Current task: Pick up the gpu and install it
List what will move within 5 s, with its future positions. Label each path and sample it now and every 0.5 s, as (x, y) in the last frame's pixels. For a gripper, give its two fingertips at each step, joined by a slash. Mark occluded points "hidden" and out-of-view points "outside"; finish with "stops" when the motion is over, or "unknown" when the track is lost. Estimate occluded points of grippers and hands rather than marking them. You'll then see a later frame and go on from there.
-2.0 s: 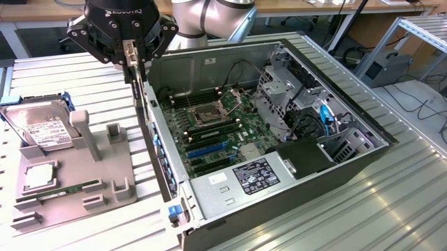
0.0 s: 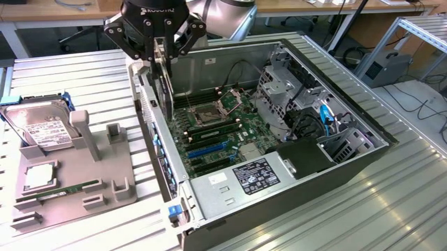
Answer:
graphics card: (165, 83) (173, 82) (180, 81) (187, 81) (190, 80) (192, 80) (195, 79) (197, 79) (199, 79) (203, 79) (205, 79)
gripper: (209, 69)/(199, 70) (224, 68)/(214, 69) (229, 68)/(220, 68) (231, 68)/(222, 68) (233, 68)/(224, 68) (235, 68)/(227, 68) (237, 68)/(228, 68) (240, 68)/(231, 68) (242, 68)/(233, 68) (244, 68)/(235, 68) (247, 68)/(238, 68)

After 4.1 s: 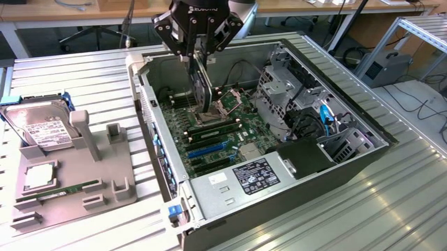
graphics card: (200, 79) (203, 79) (206, 79) (208, 79) (210, 78) (212, 78) (214, 78) (216, 78) (218, 78) (220, 77) (222, 77)
gripper: (242, 68)/(234, 68) (245, 68)/(236, 68) (247, 68)/(239, 68) (250, 68)/(241, 68) (252, 67)/(244, 68) (254, 67)/(245, 68) (256, 67)/(247, 68) (258, 67)/(249, 68) (260, 67)/(251, 68) (261, 67)/(253, 68) (263, 67)/(255, 68)

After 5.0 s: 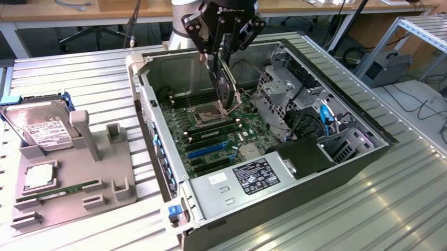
graphics card: (222, 77) (224, 77) (226, 77) (228, 77) (230, 77) (232, 77) (234, 77) (235, 77) (237, 76) stops
gripper: (263, 67)/(255, 68) (265, 67)/(257, 68) (267, 67)/(258, 68) (269, 67)/(261, 68) (270, 67)/(262, 68) (272, 67)/(264, 68) (274, 67)/(266, 68) (276, 68)/(268, 68) (277, 68)/(269, 68) stops

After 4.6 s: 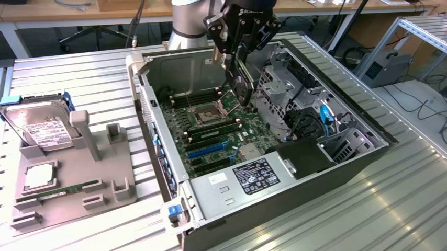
graphics card: (239, 76) (240, 76) (242, 76) (244, 76) (245, 76) (247, 76) (248, 76) (250, 76) (252, 76) stops
gripper: (279, 68)/(271, 68) (280, 68)/(272, 69) (282, 69)/(274, 69) (283, 69)/(275, 69) (285, 69)/(277, 69) (287, 69)/(279, 69) (288, 69)/(281, 70) (290, 69)/(283, 70) (291, 70)/(284, 70) (293, 70)/(285, 70) (295, 70)/(287, 70)

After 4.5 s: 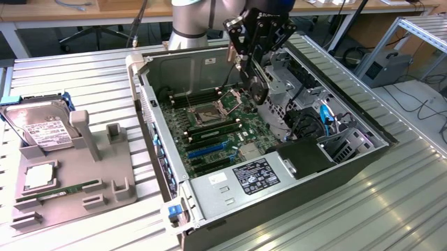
gripper: (293, 70)/(285, 70) (295, 70)/(287, 70) (297, 70)/(289, 70) (299, 70)/(291, 70) (300, 70)/(293, 71) (302, 70)/(295, 71) (302, 71)/(295, 71) (302, 73)/(295, 73) (301, 74)/(294, 74) stops

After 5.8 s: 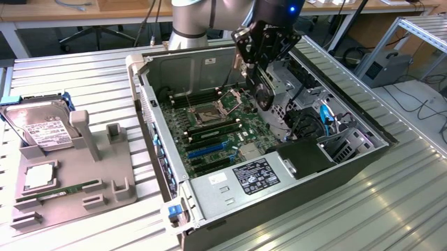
graphics card: (258, 83) (258, 84) (258, 85) (257, 86) (257, 88) (256, 89) (256, 90) (256, 91) stops
gripper: (298, 78)/(291, 78) (298, 79)/(291, 79) (297, 80)/(290, 80) (297, 80)/(290, 81) (297, 81)/(290, 82) (296, 83)/(289, 83) (296, 84)/(288, 84) (295, 85)/(288, 85) stops

